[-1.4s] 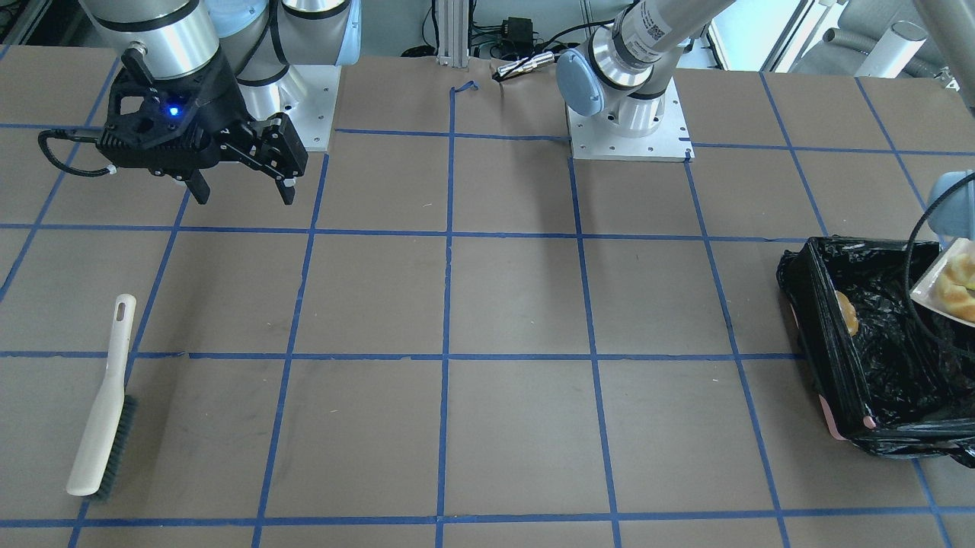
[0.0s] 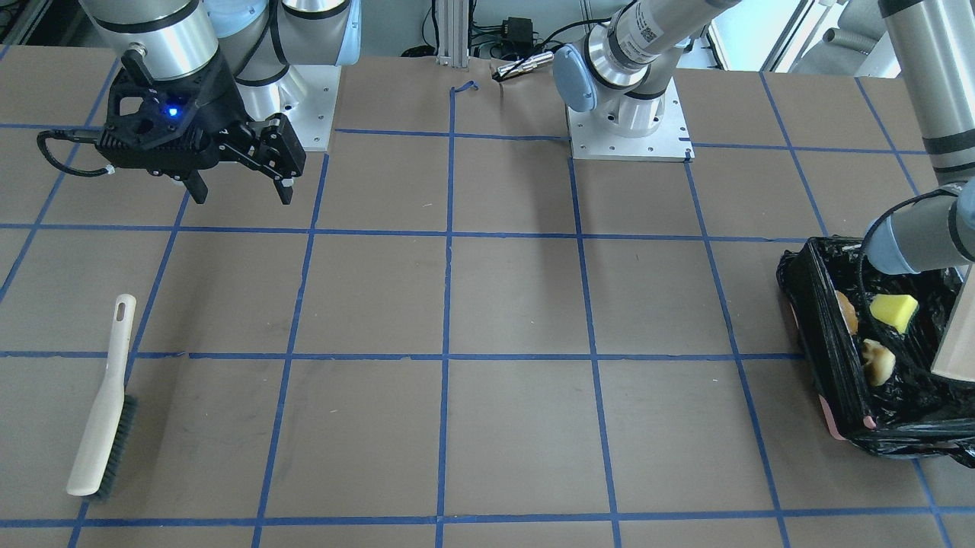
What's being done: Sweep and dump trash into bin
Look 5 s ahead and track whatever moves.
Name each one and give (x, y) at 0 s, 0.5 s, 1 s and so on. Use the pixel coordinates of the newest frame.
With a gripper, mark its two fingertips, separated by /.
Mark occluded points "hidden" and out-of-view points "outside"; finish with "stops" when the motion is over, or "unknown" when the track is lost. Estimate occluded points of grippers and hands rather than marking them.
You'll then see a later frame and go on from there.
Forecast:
white dustpan: (964, 335) (950, 331) (936, 327) (862, 347) (771, 373) (705, 395) (675, 411) (657, 426) (643, 437) stops
robot's left gripper: outside outside outside outside (882, 395)/(883, 418) (804, 414)/(804, 436) (765, 424)/(767, 447) (745, 429)/(751, 451) (729, 427)/(734, 449) stops

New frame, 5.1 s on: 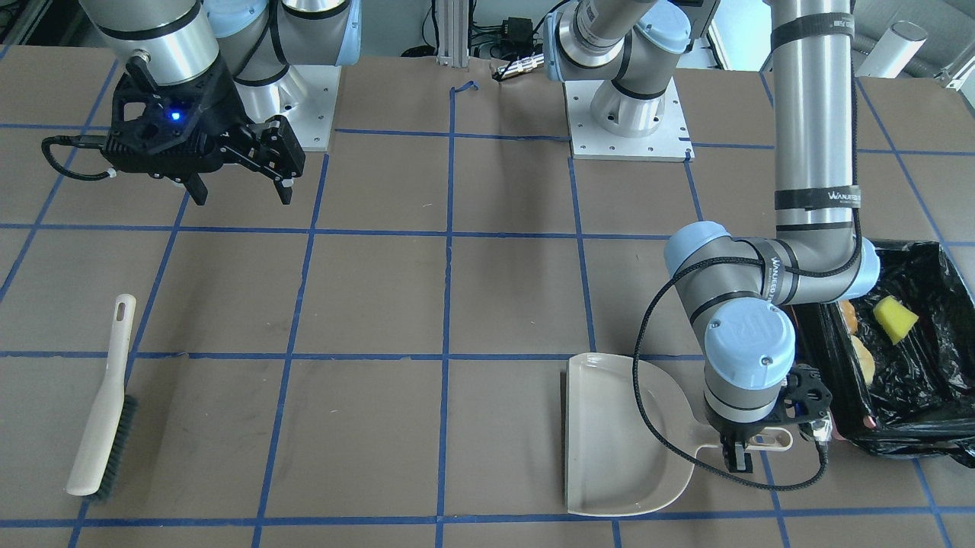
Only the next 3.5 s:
robot's left gripper: (727, 430)/(730, 452) (735, 416)/(743, 461) (761, 395)/(751, 455) (765, 358)/(719, 397) (745, 308)/(686, 333) (730, 279)/(669, 297) (719, 252)/(650, 258) (701, 230)/(630, 231)

